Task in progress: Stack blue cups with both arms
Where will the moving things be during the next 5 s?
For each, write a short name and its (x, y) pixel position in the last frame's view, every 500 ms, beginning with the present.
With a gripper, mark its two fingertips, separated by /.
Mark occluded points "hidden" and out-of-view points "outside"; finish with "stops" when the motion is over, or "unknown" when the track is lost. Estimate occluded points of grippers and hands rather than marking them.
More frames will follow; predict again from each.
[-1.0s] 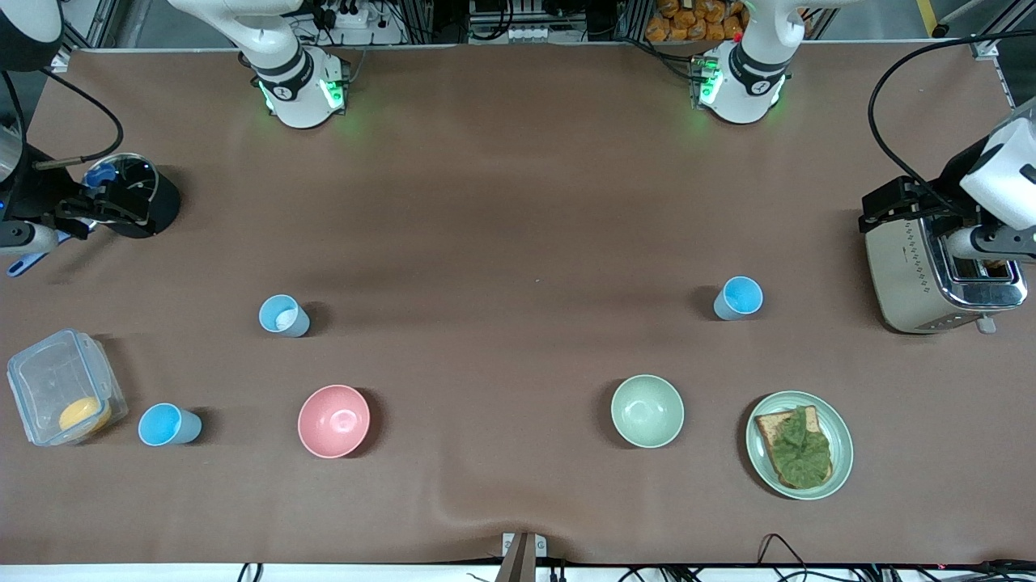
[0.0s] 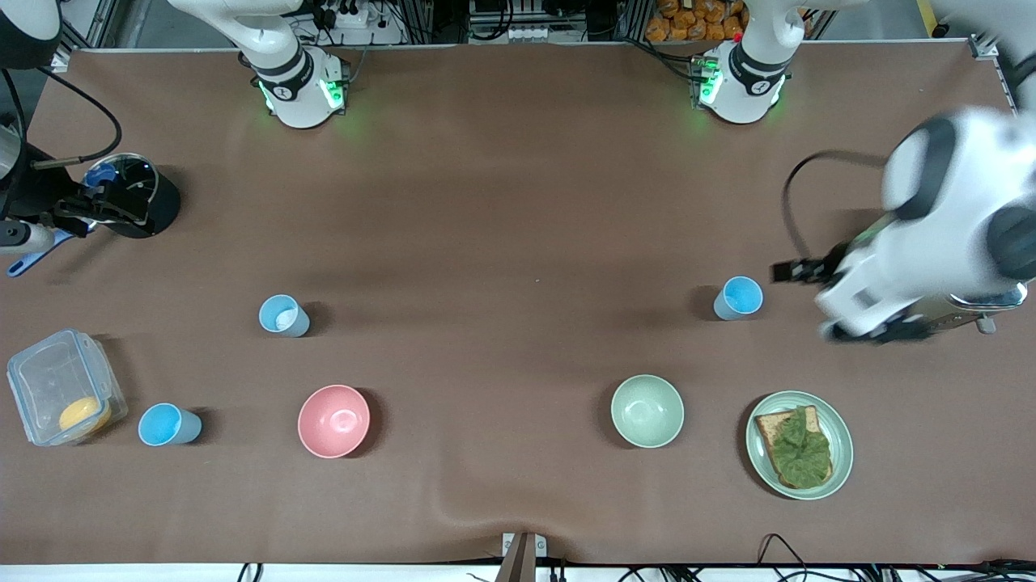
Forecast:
pale blue cup: (283, 315) (283, 315) (283, 315) (287, 318) (287, 320) (288, 316) (330, 307) (403, 295) (476, 283) (495, 289) (502, 278)
bright blue cup: (738, 299) (738, 299) (738, 299) (738, 299) (738, 299) (741, 304) (731, 312) (709, 321) (688, 330) (695, 334) (678, 336)
robot's left gripper: (777, 278)/(833, 276) (732, 324)/(780, 322) (740, 300)/(785, 296) (735, 296)/(779, 293) (739, 304)/(769, 301) (754, 305)/(757, 305) (751, 308)/(753, 307) (740, 315)/(742, 315) (704, 327)/(706, 326) (704, 330)/(706, 329) (693, 334)/(695, 333)
robot's right gripper: (91, 232)/(152, 229) (163, 266)/(218, 260) (230, 312)/(279, 307) (266, 312)/(309, 309) (282, 311)/(322, 307) (297, 308)/(306, 308) (293, 308)/(294, 308) (379, 281)/(380, 281) (488, 270)/(490, 271) (508, 277)/(518, 279) (477, 279)/(519, 289)

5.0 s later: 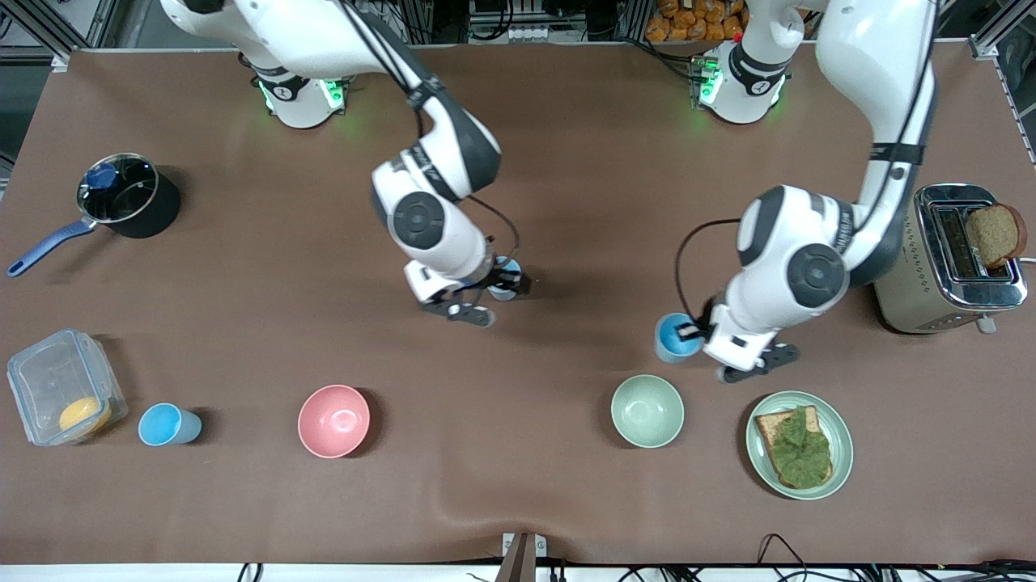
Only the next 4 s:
bright blue cup: (678, 336) (594, 306) (512, 262) (503, 262) (499, 267) stops
robot's left gripper: (693, 334)/(695, 333) (610, 302)/(612, 301) (530, 258)/(532, 258) (518, 254)/(520, 254) (512, 261)/(514, 261) (503, 275)/(528, 268) (651, 325)/(701, 307) (827, 296)/(883, 281) (855, 217)/(920, 212)
robot's right gripper: (477, 279)/(519, 289) (350, 298)/(402, 302) (187, 297)/(245, 287) (135, 261)/(197, 250) (100, 234)/(165, 224) (97, 211)/(162, 204) (92, 218)/(156, 212) (94, 221)/(158, 215) (102, 221)/(166, 214)

